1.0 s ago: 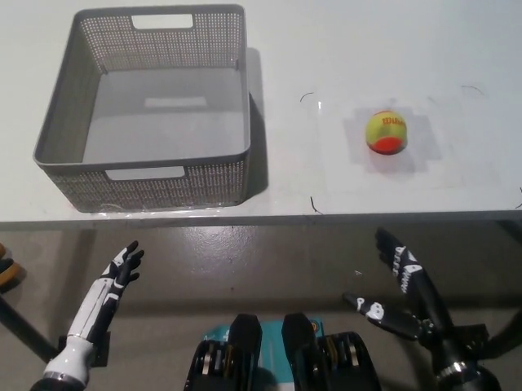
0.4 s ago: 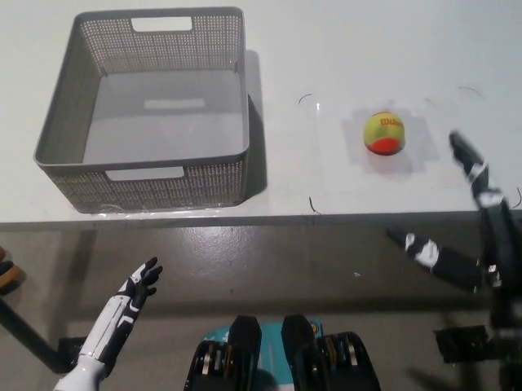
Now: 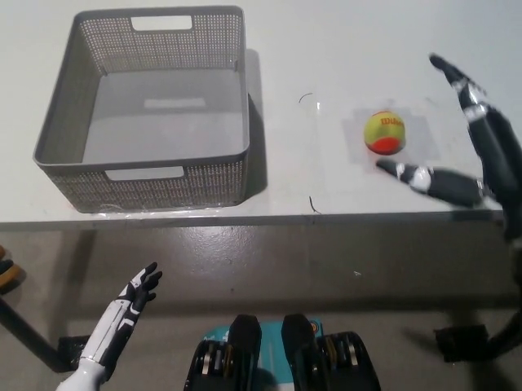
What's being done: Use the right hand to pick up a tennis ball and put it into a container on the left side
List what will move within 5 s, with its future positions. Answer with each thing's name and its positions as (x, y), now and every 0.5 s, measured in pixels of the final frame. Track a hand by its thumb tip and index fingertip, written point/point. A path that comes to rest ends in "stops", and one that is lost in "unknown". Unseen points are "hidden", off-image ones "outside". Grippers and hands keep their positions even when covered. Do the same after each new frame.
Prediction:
yellow and orange tennis ball: (386, 132) (386, 132) (386, 132) (386, 132) (386, 132) (386, 132) (386, 132) (392, 124) (398, 116) hidden (189, 0)
right robot hand: (377, 163)/(431, 57) (350, 91)/(379, 9) (361, 78)/(394, 23) (368, 120)/(398, 77) (362, 136)/(389, 93) (364, 153)/(389, 107) (358, 146)/(384, 105) (372, 133)/(391, 102) (375, 125)/(400, 96) outside (162, 2)/(184, 0)

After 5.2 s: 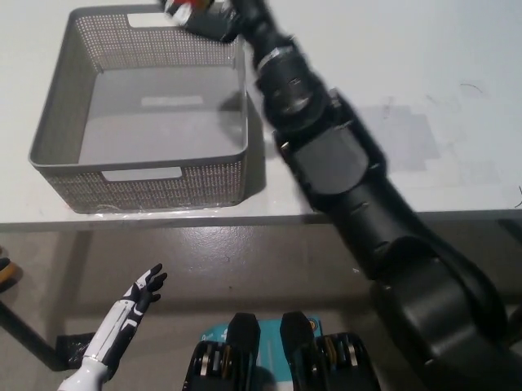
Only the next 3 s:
yellow and orange tennis ball: (189, 0) (170, 65) (171, 90) (204, 115) (208, 103) stops
right robot hand: (162, 2)/(184, 0) (151, 84)/(163, 37) (148, 93)/(165, 39) (148, 35)/(181, 0) (236, 56)/(291, 0) (330, 181)/(390, 95) (367, 279)/(419, 199)

